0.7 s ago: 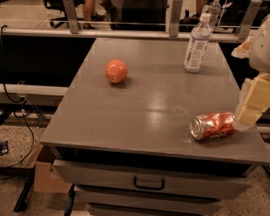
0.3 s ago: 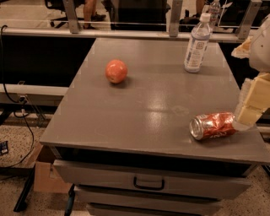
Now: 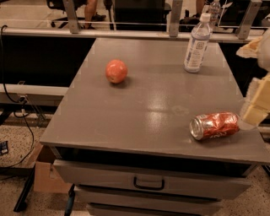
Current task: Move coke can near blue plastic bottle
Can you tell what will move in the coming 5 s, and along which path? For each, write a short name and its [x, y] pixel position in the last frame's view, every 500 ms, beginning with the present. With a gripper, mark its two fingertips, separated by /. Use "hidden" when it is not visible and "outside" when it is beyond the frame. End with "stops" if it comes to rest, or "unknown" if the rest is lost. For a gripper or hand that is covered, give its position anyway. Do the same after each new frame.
red coke can: [215, 126] [215, 126] [215, 126] [215, 126] [215, 126] [215, 126] [215, 126] [215, 126] [214, 125] [214, 119] [217, 107]
robot gripper with yellow fingers: [238, 53]/[240, 126] [250, 53]/[258, 123] [251, 58]/[261, 125] [248, 64]/[255, 128] [240, 71]/[253, 133] [235, 83]/[255, 143] [234, 94]/[255, 155] [228, 98]/[243, 150] [223, 104]/[231, 140] [222, 107]/[224, 130] [229, 99]/[226, 121]

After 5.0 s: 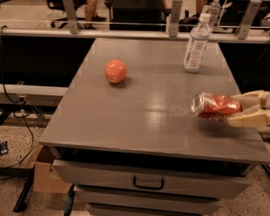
red coke can: [217, 107] [222, 98] [228, 89] [231, 82] [228, 80] [225, 77] [220, 76] [215, 75] [210, 76] stops
robot gripper with yellow fingers: [229, 99]/[226, 121] [233, 91]/[229, 110] [238, 83]/[233, 99] [240, 77]/[234, 90] [237, 74]/[230, 88] [234, 72]/[226, 85] [229, 71]/[221, 84] [225, 70]/[215, 83] [222, 71]/[209, 84] [233, 72]/[208, 87] [249, 75]/[225, 89]

